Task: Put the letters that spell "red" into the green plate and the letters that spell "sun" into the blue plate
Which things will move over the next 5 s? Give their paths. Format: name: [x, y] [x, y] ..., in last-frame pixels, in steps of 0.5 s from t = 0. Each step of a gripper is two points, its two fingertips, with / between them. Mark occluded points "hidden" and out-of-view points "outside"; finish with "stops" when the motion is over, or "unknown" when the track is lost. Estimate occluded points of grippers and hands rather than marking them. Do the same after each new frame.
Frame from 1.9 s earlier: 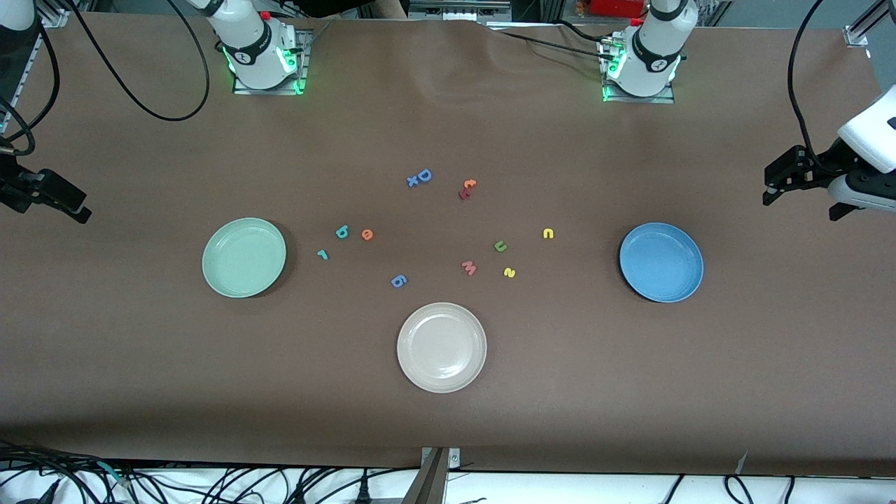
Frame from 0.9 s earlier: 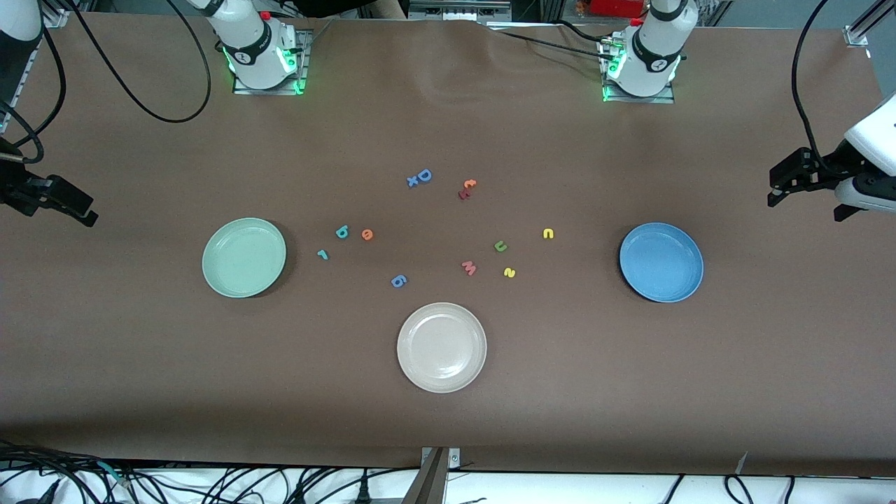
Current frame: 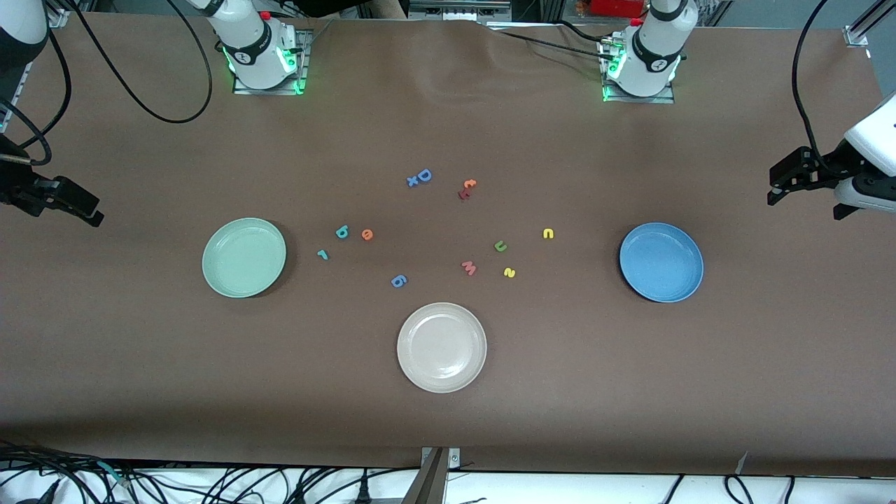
robot's left gripper: [770, 200]/[832, 213] [770, 199]/[831, 213] [771, 199]/[832, 213] [771, 199]/[832, 213] [771, 199]/[832, 213] [772, 199]/[833, 212] [772, 199]/[833, 212] [772, 199]/[833, 212] [772, 199]/[833, 212] [771, 199]/[832, 212] [733, 207]/[787, 222]
robot's right gripper: [44, 213]/[98, 222] [45, 213]/[99, 222] [44, 213]/[98, 222] [30, 210]/[83, 222] [61, 222]/[108, 235] [131, 243]/[171, 255] [198, 242]/[236, 253] [255, 234]/[291, 247] [300, 230]/[333, 245] [321, 226]/[352, 241] [325, 226]/[351, 239]

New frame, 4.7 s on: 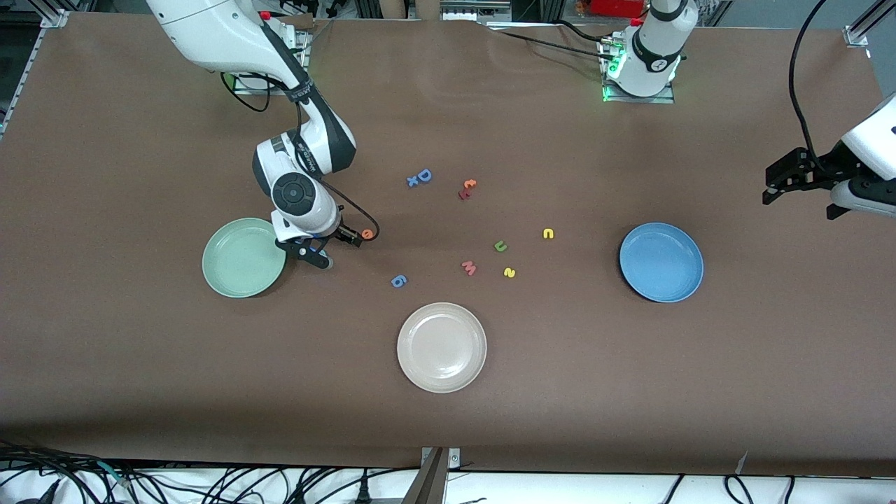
robot's left gripper: [766, 199]/[825, 213] [712, 215]/[762, 231] [655, 231]/[700, 249] [608, 238]/[648, 256] [578, 236]/[618, 250] [550, 227]/[588, 236] [543, 223]/[580, 231] [533, 220]/[569, 225] [533, 225]/[568, 230] [532, 230]/[567, 234] [534, 231]/[564, 235]
robot's right gripper: [321, 226]/[352, 241] [326, 225]/[351, 238] [331, 228]/[348, 236] [335, 230]/[345, 235] [285, 225]/[297, 229] [212, 231]/[225, 235] [222, 247]/[234, 249] [218, 246]/[241, 251] [229, 243]/[266, 252] [279, 244]/[314, 255] [301, 251]/[333, 261]

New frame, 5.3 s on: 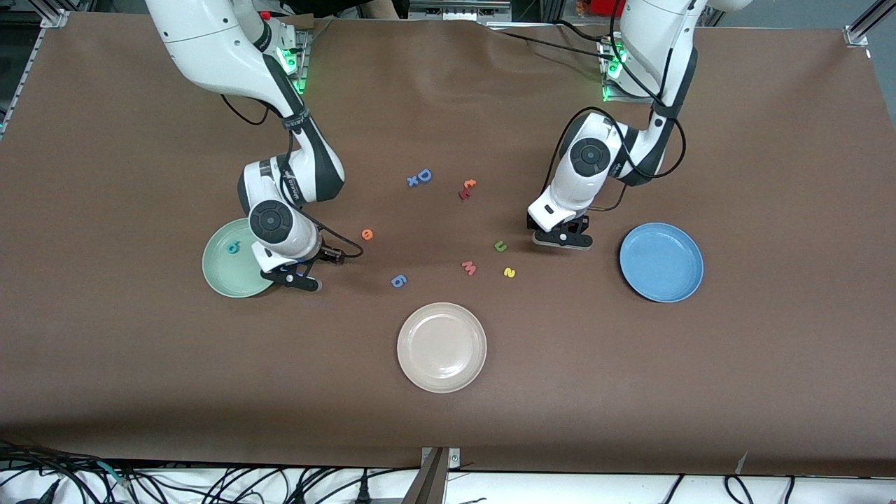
robot's left gripper: [536, 233]/[561, 236] [539, 234]/[557, 236] [543, 235]/[554, 236] [544, 235]/[554, 236] [547, 237]/[557, 238] [590, 240]/[600, 243] [642, 246]/[653, 249] [653, 254]/[663, 257] [649, 254]/[673, 260] [638, 252]/[675, 262] [598, 254]/[635, 268]
robot's right gripper: [306, 251]/[334, 259] [310, 252]/[332, 259] [315, 254]/[326, 257] [317, 255]/[322, 257] [317, 255]/[321, 256] [294, 248]/[298, 250] [232, 247]/[236, 248] [250, 251]/[255, 251] [237, 247]/[264, 252] [254, 234]/[286, 245] [315, 231]/[344, 244]

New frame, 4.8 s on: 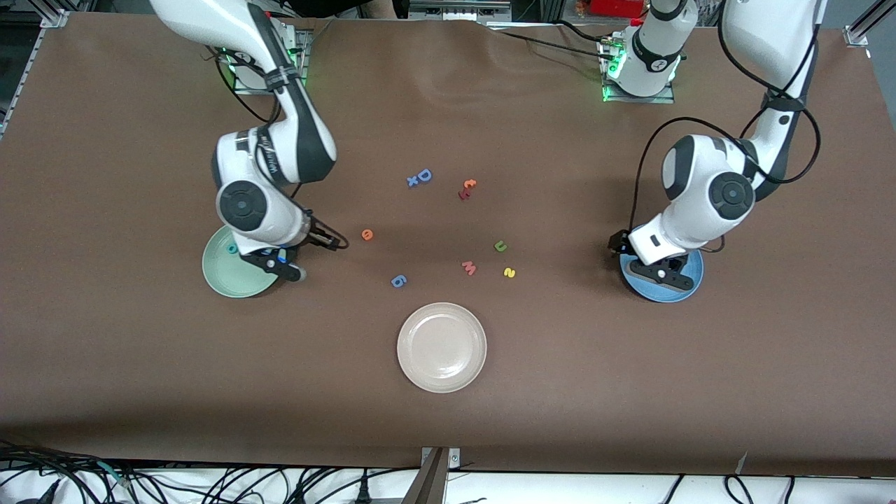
robot's left gripper: [614, 254]/[651, 267] [564, 254]/[601, 270] [528, 261]/[564, 275] [503, 262]/[538, 273] [498, 269]/[533, 280] [493, 269]/[527, 279] [496, 271]/[523, 279] [501, 275]/[518, 280] stops
robot's right gripper: [301, 230]/[331, 243] [337, 231]/[364, 244] [351, 226]/[377, 240] [355, 224]/[380, 237] [362, 229]/[375, 235] [363, 230]/[374, 236] [362, 233]/[375, 240] [363, 234]/[374, 240] [361, 236]/[371, 242] [347, 240]/[358, 246] [279, 237]/[292, 241]

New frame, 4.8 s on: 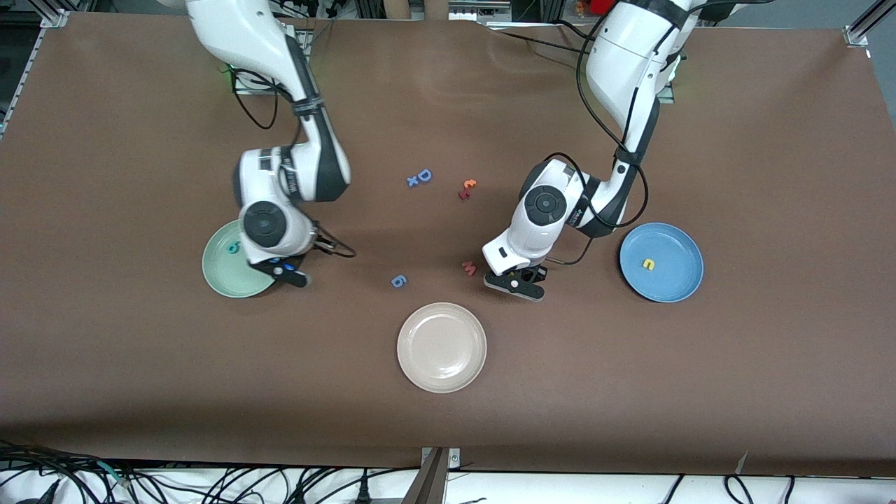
robot's left gripper: [505, 277]/[514, 280] [505, 277]/[514, 280] [507, 279]/[517, 282] [516, 284]/[526, 287] [572, 286]/[582, 291] [631, 276]/[640, 280] [665, 268]/[677, 273] [659, 263]/[692, 275] [627, 261]/[662, 274] [571, 259]/[605, 276] [506, 244]/[541, 261]
robot's right gripper: [307, 237]/[319, 243] [245, 237]/[258, 241] [248, 240]/[264, 244] [215, 236]/[254, 246] [145, 217]/[189, 228] [122, 214]/[167, 225] [123, 214]/[169, 225] [111, 216]/[158, 226] [104, 215]/[152, 225] [90, 222]/[140, 230] [68, 216]/[118, 224]

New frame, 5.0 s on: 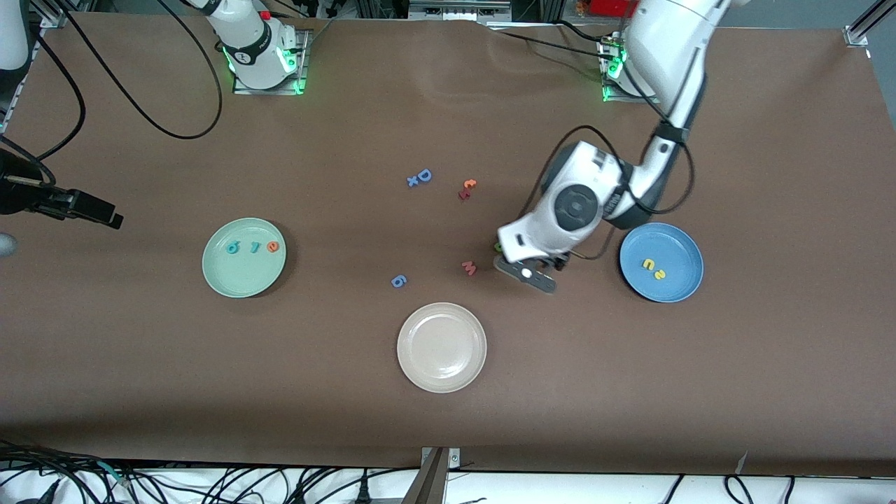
robot's left gripper: [508, 245]/[542, 262] [480, 234]/[512, 253] [480, 231]/[510, 251] [487, 230]/[515, 251] [489, 230]/[515, 251] [489, 234]/[514, 255] [490, 237]/[510, 254] [492, 239]/[510, 255] [495, 244]/[513, 259] stops
robot's right gripper: [69, 216]/[118, 224] [76, 219]/[125, 226] [58, 216]/[107, 225] [45, 213]/[96, 222] stops

